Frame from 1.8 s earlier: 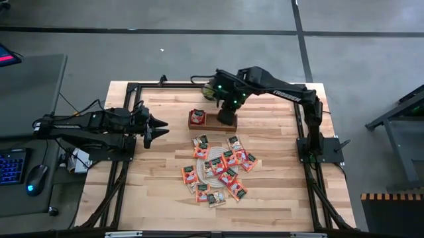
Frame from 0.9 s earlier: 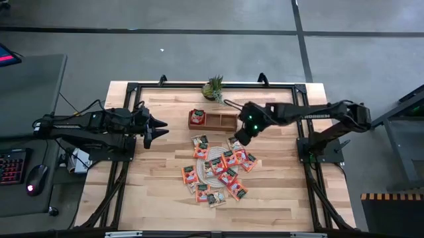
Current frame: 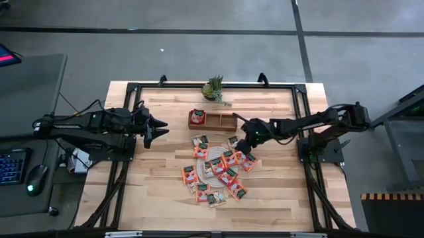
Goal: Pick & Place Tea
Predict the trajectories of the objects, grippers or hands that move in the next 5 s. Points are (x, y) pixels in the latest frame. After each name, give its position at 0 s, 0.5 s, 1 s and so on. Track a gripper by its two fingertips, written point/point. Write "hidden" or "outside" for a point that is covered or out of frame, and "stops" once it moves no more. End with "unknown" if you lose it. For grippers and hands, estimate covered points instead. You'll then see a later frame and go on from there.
orange tea packet: (229, 159) (229, 159) (229, 159) (228, 159) (226, 158) (226, 150) (221, 137) (219, 111) (215, 112) (214, 114) (214, 116)
robot's right gripper: (234, 149)/(238, 146) (231, 152)/(235, 149) (230, 153)/(234, 150) (232, 153)/(233, 152) (232, 152)/(232, 152) (229, 145)/(229, 145) (225, 130)/(225, 130) (222, 107)/(222, 107) (217, 107)/(217, 107) (216, 107)/(216, 107) (216, 111)/(216, 111)

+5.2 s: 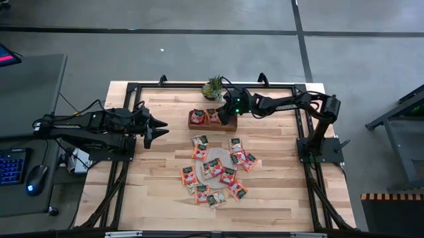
robot's left gripper: (168, 125)/(169, 131) (168, 125)/(169, 131) (168, 125)/(169, 131) (168, 125)/(169, 131) (168, 125)/(169, 131) (173, 134)/(175, 138) (189, 149)/(192, 152) (196, 158)/(197, 158) stops
robot's right gripper: (216, 110)/(216, 110) (216, 110)/(217, 110) (217, 106)/(219, 104) (226, 117)/(228, 114) (227, 131)/(229, 127) (215, 141)/(217, 138) (215, 138)/(217, 135) (218, 139)/(220, 136) (217, 138)/(219, 135) (212, 145)/(214, 143) (211, 150)/(214, 148)

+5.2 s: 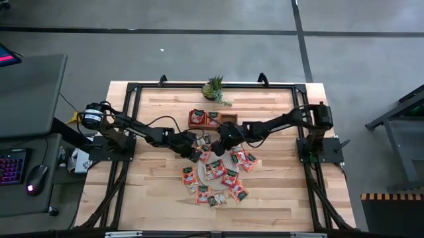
orange tea packet: (203, 154) (203, 154) (203, 154) (203, 154) (203, 153) (203, 153) (203, 153) (206, 142) (211, 124) (215, 113) (215, 113)
robot's left gripper: (199, 157)/(199, 157) (199, 157)/(199, 157) (199, 157)/(199, 157) (199, 157)/(199, 157) (199, 157)/(199, 157) (199, 158)/(199, 158) (200, 157)/(201, 159) (194, 144)/(196, 147) (189, 139)/(190, 143) (188, 142)/(188, 146) (188, 142)/(188, 147)
robot's right gripper: (210, 152)/(213, 150) (208, 150)/(213, 147) (208, 149)/(212, 147) (208, 149)/(211, 148) (209, 149)/(211, 148) (209, 148)/(209, 148) (208, 149)/(208, 149) (211, 138)/(211, 138) (218, 117)/(218, 117) (221, 108)/(221, 108) (220, 110)/(220, 110)

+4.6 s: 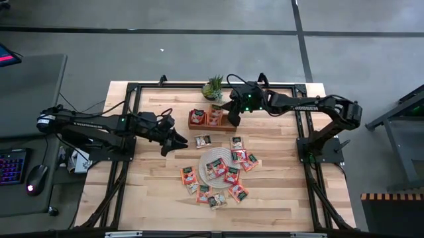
robot's left gripper: (188, 142)/(188, 147) (188, 142)/(188, 147) (188, 144)/(187, 148) (187, 145)/(187, 149) (188, 143)/(188, 147) (190, 148)/(192, 150) (198, 148)/(198, 148) (201, 143)/(201, 143) (200, 143)/(200, 143) (199, 144)/(199, 144) (195, 145)/(195, 145)
robot's right gripper: (222, 107)/(222, 107) (219, 110)/(219, 110) (216, 112)/(216, 112) (218, 114)/(218, 114) (217, 112)/(219, 109) (216, 111)/(219, 108) (219, 126)/(222, 123) (222, 134)/(226, 131) (222, 136)/(226, 133) (217, 138)/(221, 136) (211, 144)/(217, 141)

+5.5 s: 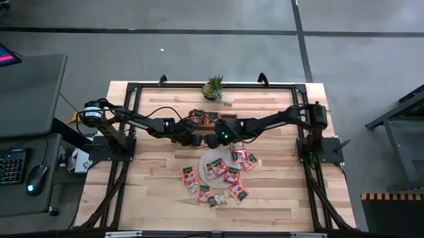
beige tea packet: (203, 141) (203, 141) (202, 141) (201, 142) (200, 143) (199, 144) (214, 130) (228, 116) (229, 101) (227, 99) (226, 103)
robot's left gripper: (194, 145)/(194, 145) (194, 146)/(194, 146) (195, 146)/(195, 146) (195, 146)/(195, 146) (194, 147)/(197, 148) (188, 138)/(191, 139) (184, 133)/(187, 134) stops
robot's right gripper: (208, 144)/(215, 143) (204, 145)/(210, 144) (202, 142)/(207, 141) (204, 141)/(204, 141) (204, 143)/(204, 143) (203, 145)/(203, 145) (220, 140)/(220, 140) (236, 118)/(236, 118) (237, 95)/(237, 95) (233, 100)/(233, 100) (231, 103)/(231, 103)

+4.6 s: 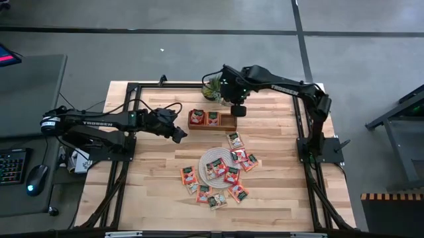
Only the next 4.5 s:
beige tea packet: (227, 99) (226, 104) (228, 115) (228, 117) stops
robot's right gripper: (233, 101)/(233, 101) (230, 105)/(230, 105) (233, 116)/(233, 116) (232, 115)/(232, 115) (234, 116)/(234, 116) (233, 116)/(233, 111) (230, 112)/(232, 106) (239, 108)/(243, 103) (240, 128)/(244, 125) (241, 136)/(245, 133)

